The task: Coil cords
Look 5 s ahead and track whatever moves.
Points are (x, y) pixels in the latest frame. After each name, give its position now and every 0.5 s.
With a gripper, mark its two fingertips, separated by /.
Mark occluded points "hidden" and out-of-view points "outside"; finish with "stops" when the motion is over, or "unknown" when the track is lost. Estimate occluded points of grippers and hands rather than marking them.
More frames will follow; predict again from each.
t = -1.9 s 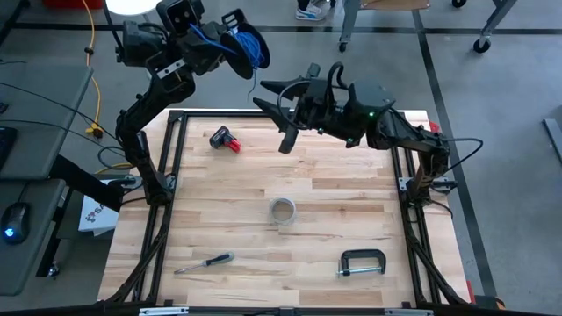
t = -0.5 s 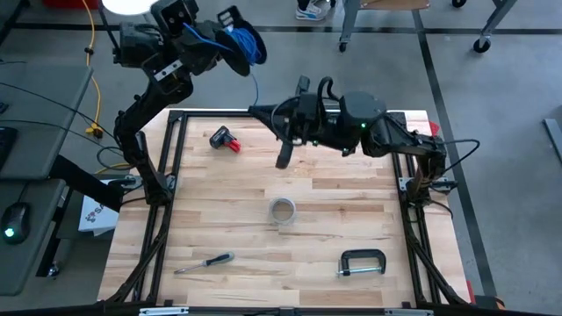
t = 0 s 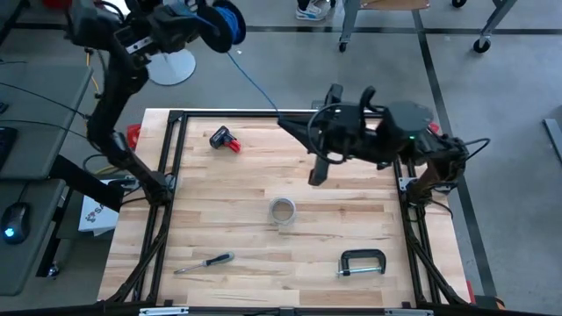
black spool of blue wire: (222, 25) (238, 81) (256, 126) (276, 130) (282, 101) (265, 68) (239, 57) (240, 59) (242, 60) (242, 60) (236, 48)
robot's left gripper: (201, 19)/(201, 19) (225, 68)/(225, 68) (245, 111)/(245, 111) (264, 119)/(263, 119) (263, 88)/(262, 88) (249, 65)/(248, 66) (206, 49)/(205, 49) (221, 55)/(220, 55) stops
robot's right gripper: (278, 121)/(278, 121) (286, 110)/(286, 110) (283, 98)/(283, 98) (278, 100)/(278, 100) (274, 104)/(274, 104) (263, 111)/(263, 111) (267, 105)/(267, 104) (255, 111)/(260, 90) (247, 114)/(251, 97) (248, 109)/(251, 101) (251, 109)/(251, 108)

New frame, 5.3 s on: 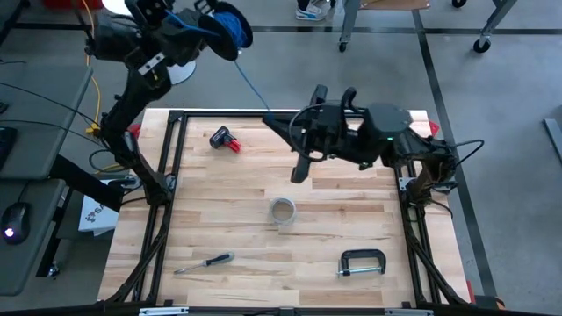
black spool of blue wire: (226, 31) (241, 53) (248, 109) (278, 143) (283, 147) (284, 131) (287, 117) (291, 95) (288, 77) (287, 67) (268, 47)
robot's left gripper: (205, 29)/(205, 30) (224, 42)/(223, 43) (237, 96)/(237, 96) (261, 137)/(261, 137) (265, 151)/(265, 151) (266, 129)/(266, 129) (269, 121)/(268, 121) (272, 103)/(271, 103) (268, 84)/(268, 84) (273, 74)/(273, 74) (256, 60)/(256, 61)
robot's right gripper: (262, 119)/(262, 118) (272, 120)/(272, 120) (285, 111)/(285, 111) (279, 113)/(279, 113) (277, 120)/(277, 120) (277, 124)/(277, 112) (270, 120)/(270, 118) (265, 119)/(265, 119) (266, 123)/(266, 123) (267, 122)/(267, 122) (266, 127)/(266, 127)

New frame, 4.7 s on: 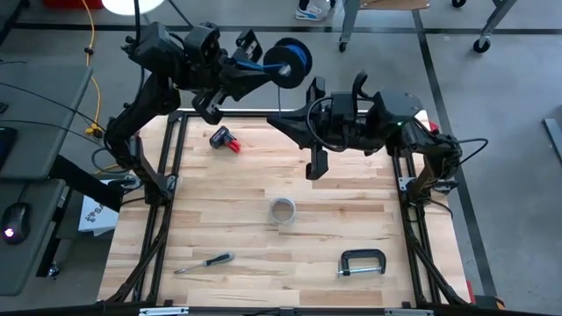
black spool of blue wire: (287, 62) (263, 53) (251, 76) (249, 97) (253, 101) (258, 105) (290, 131) (321, 156) (303, 176) (280, 178) (276, 181)
robot's left gripper: (271, 70)/(271, 71) (255, 62)/(255, 62) (234, 82)/(234, 82) (239, 103)/(239, 103) (246, 112)/(246, 112) (246, 110)/(246, 110) (216, 111)/(216, 115) (226, 162)/(227, 165) (239, 177)/(240, 179) (241, 173)/(243, 175) (246, 176)/(247, 178)
robot's right gripper: (267, 123)/(267, 123) (266, 124)/(266, 124) (266, 118)/(273, 98) (264, 119)/(271, 99) (265, 123)/(271, 105) (264, 117)/(265, 115) (298, 101)/(298, 101) (334, 149)/(334, 149) (303, 172)/(303, 172) (283, 178)/(283, 178) (279, 178)/(279, 178)

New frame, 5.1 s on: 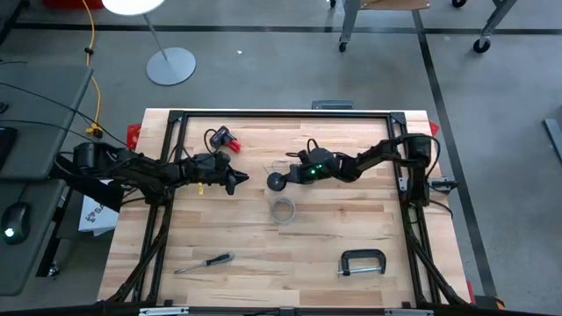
robot's left gripper: (246, 176)/(248, 178) (250, 175)/(251, 177) (254, 155)/(255, 160) (233, 150)/(233, 150) (235, 181)/(235, 181) (234, 186)/(234, 186) (234, 186)/(234, 186) (227, 186)/(227, 186) (222, 182)/(222, 182) stops
robot's right gripper: (280, 179)/(281, 180) (288, 178)/(295, 176) (311, 161)/(319, 156) (333, 160)/(334, 159) (326, 177)/(326, 177) (334, 181)/(334, 181) (342, 181)/(342, 181) (349, 173)/(349, 173) (353, 167)/(353, 167) stops

